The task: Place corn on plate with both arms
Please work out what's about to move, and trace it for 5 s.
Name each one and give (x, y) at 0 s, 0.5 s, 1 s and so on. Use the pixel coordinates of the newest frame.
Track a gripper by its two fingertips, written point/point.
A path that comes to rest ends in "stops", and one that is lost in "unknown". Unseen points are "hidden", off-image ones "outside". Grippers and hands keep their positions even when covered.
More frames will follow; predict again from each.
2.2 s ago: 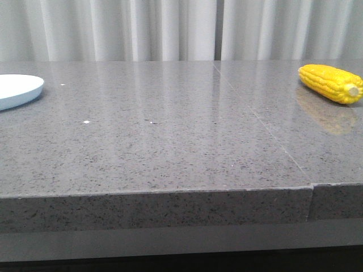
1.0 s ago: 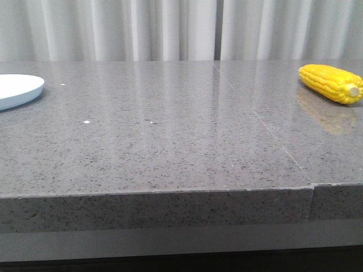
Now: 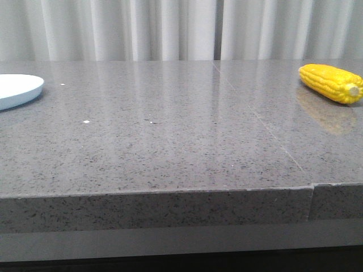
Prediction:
light blue plate: (0, 92) (0, 92) (0, 91) (0, 91) (0, 91) (6, 89) (56, 82) (142, 88) (159, 95) stops
robot's left gripper: outside outside outside outside outside outside (12, 57)/(13, 56) (103, 59)/(104, 59) (105, 82)/(118, 78) (96, 2)/outside outside

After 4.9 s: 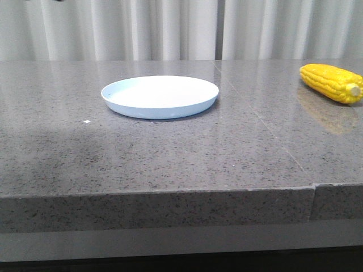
yellow corn cob: (331, 83) (331, 83) (331, 83) (333, 83) (304, 74) (225, 53) (174, 58) (167, 86) (163, 87) stops
robot's right gripper: outside outside (351, 28)/outside (313, 75)/(352, 78) (316, 75)/(340, 76) (217, 22)/(241, 24) (156, 65)/(181, 69) (147, 82)/(183, 86) outside outside outside

